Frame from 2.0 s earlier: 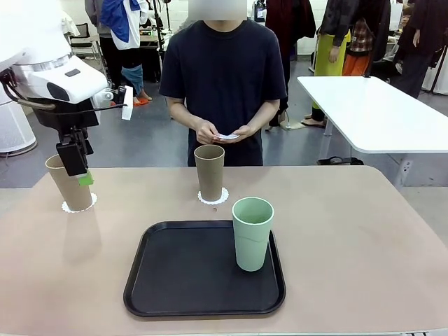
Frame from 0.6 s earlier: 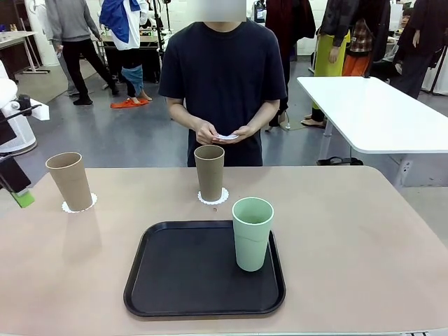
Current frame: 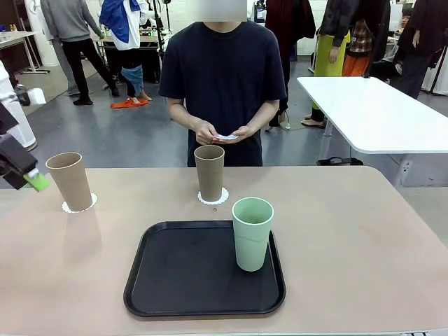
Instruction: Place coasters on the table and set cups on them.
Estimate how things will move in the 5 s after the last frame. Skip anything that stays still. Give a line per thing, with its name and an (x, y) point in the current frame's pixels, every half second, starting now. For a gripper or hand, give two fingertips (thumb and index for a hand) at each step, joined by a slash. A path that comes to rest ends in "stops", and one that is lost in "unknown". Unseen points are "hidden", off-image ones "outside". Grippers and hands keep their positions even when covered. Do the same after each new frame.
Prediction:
white scalloped coaster: (227, 136) (227, 136) (227, 136) (227, 136) (222, 139) (225, 139) (310, 174) (335, 188) (345, 196) stops
hand on the left: (218, 134)/(217, 139) (218, 134)/(217, 139) (218, 135)/(218, 139) (218, 135)/(218, 139) (214, 135)/(216, 140) (216, 137)/(214, 141) (212, 135)/(212, 140) (212, 139)/(211, 143) (214, 144)/(210, 149) (203, 144)/(199, 155) (200, 150)/(195, 162)
hand on the right: (232, 134)/(224, 141) (233, 134)/(224, 141) (233, 134)/(225, 141) (232, 134)/(224, 141) (230, 137)/(218, 144) (234, 138)/(231, 143) (310, 167)/(314, 167) (286, 162)/(289, 164) (238, 148)/(237, 155) (200, 145)/(204, 153) (205, 149)/(207, 160)
robot's left gripper: (42, 188)/(22, 185) (11, 124)/(21, 153) outside outside outside stops

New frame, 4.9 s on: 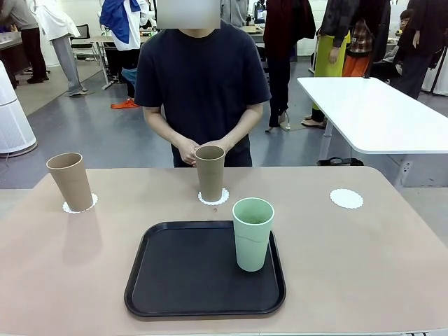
hand on the left: (201, 147)/(196, 160) (195, 162)/(193, 171) outside outside outside outside outside outside outside outside outside
hand on the right: (201, 146)/(204, 157) (221, 162)/(221, 171) outside outside outside outside outside outside outside outside outside
robot's right gripper: outside (437, 79)/(413, 65) (402, 136)/(396, 137) (398, 148)/(394, 152) (385, 142)/(386, 148) (335, 141)/(342, 161) (332, 138)/(339, 160) (317, 158)/(325, 177) (297, 186)/(308, 208) (297, 189)/(307, 211) (284, 200)/(296, 225)

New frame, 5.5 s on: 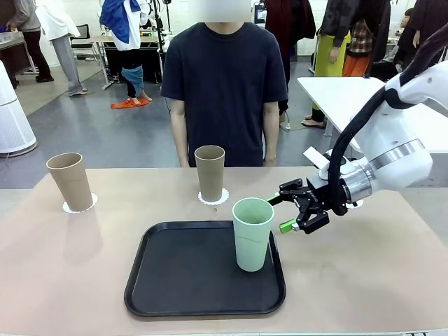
robot's right gripper: (267, 205)/(279, 229) (261, 215)/(278, 237) (257, 217)/(276, 239) (255, 218)/(274, 240) (249, 222)/(266, 243) (245, 225)/(263, 246) (245, 226)/(263, 247) (242, 229)/(264, 250) (238, 231)/(260, 252) (238, 238)/(251, 250) (237, 233)/(256, 251)

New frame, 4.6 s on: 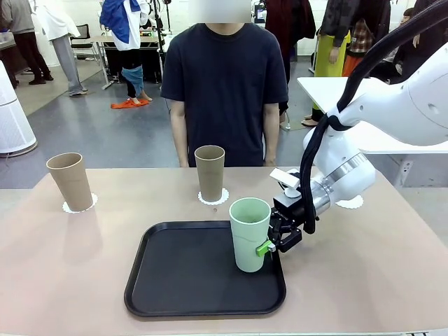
light green cup: (250, 233) (260, 221) (309, 162) (327, 150) (344, 143) (364, 136) (379, 132) (372, 140) (364, 149) (358, 158) (354, 167)
robot's right gripper: (241, 244)/(243, 246) (240, 228)/(257, 247) (295, 164)/(305, 183) (316, 151)/(324, 167) (324, 148)/(331, 163) (375, 133)/(376, 142) (373, 132)/(374, 141) (372, 135)/(373, 144) (361, 151)/(364, 161) (347, 159)/(351, 170) (346, 168)/(349, 180)

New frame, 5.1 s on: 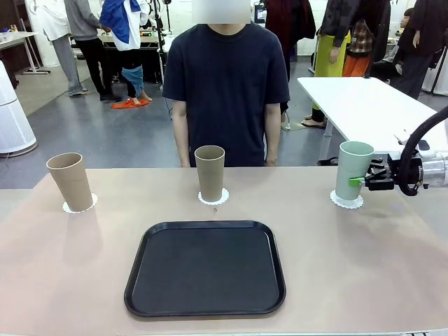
robot's right gripper: (346, 170)/(349, 181) (346, 172)/(350, 184) (346, 175)/(350, 186) (346, 174)/(349, 185) (346, 175)/(349, 186) (347, 175)/(351, 188) (349, 178)/(354, 192) (361, 186)/(367, 201) (392, 164)/(389, 176) outside/(446, 138) outside/(430, 121)

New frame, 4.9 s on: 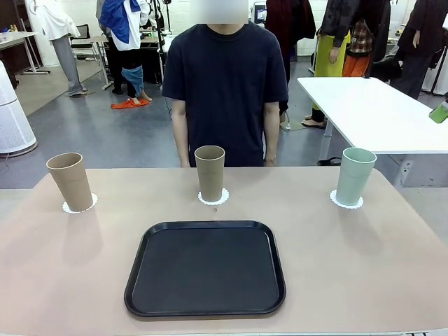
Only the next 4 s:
robot's right gripper: outside/(434, 120) outside/(437, 113) outside/(435, 116) (440, 117)/(430, 114) outside outside outside outside outside

